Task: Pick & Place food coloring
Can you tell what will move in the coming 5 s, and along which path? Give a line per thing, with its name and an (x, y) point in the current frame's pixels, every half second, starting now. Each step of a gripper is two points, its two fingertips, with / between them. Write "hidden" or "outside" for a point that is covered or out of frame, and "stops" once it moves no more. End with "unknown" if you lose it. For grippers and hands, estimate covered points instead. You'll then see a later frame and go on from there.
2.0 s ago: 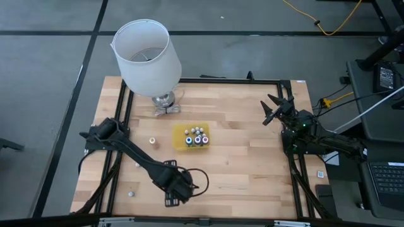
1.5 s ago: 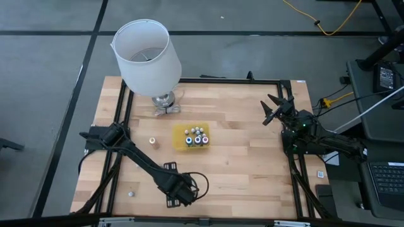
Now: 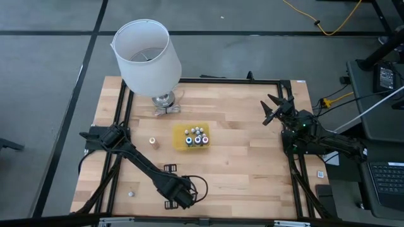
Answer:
robot's left gripper: (173, 185)/(173, 188) (176, 182)/(176, 184) (177, 161)/(178, 163) (176, 128)/(177, 130) (181, 128)/(182, 129) (180, 131)/(180, 133) (182, 133)/(182, 135) (182, 132)/(182, 136) (181, 130)/(181, 136) (174, 127)/(178, 135) (154, 140)/(157, 150)

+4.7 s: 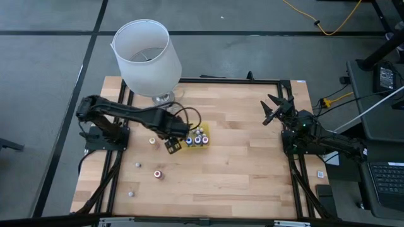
robot's left gripper: (167, 131)/(172, 140) (144, 144)/(147, 154) (143, 157)/(145, 167) (139, 160)/(141, 170) (136, 160)/(138, 169) (138, 163)/(139, 172) (139, 165)/(139, 169) (138, 167)/(139, 170) (142, 163)/(142, 166) (158, 146)/(159, 148) (178, 129)/(178, 131)

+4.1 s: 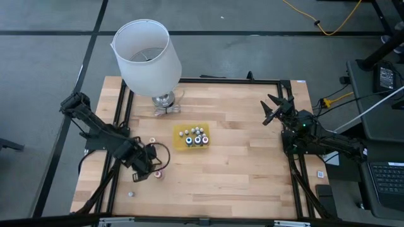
robot's left gripper: (143, 161)/(143, 163) (163, 142)/(164, 144) (179, 126)/(180, 128) (182, 124)/(183, 126) (179, 127)/(180, 129) (179, 131)/(180, 133) (178, 133)/(179, 135) (177, 131)/(179, 137) (177, 129)/(180, 137) (158, 149)/(160, 157) (136, 171)/(138, 180)

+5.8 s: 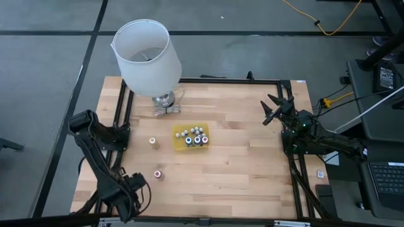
robot's left gripper: (129, 187)/(133, 195) (129, 193)/(133, 200) (131, 193)/(135, 201) (132, 193)/(134, 199) (134, 194)/(135, 196) (140, 183)/(140, 185) (144, 161)/(144, 163) (162, 137)/(162, 139) (176, 126)/(177, 128) (180, 128)/(181, 130) (180, 127)/(180, 129)

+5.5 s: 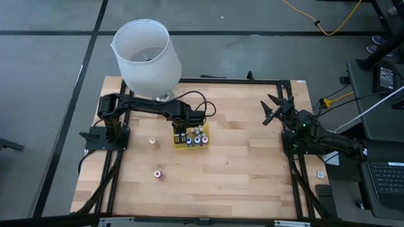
robot's left gripper: (181, 127)/(181, 129) (180, 129)/(180, 131) (181, 132)/(181, 134) (181, 130)/(181, 134) (179, 130)/(180, 134) (176, 132)/(178, 138) (159, 135)/(164, 143) (153, 138)/(156, 145) stops

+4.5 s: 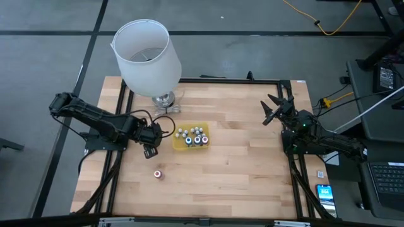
robot's left gripper: (154, 139)/(155, 143) (153, 140)/(155, 144) (162, 134)/(163, 138) (175, 133)/(177, 137) (181, 136)/(182, 140) (187, 138)/(188, 142) (186, 138)/(187, 142) (188, 135)/(189, 139) (187, 135)/(188, 140) stops

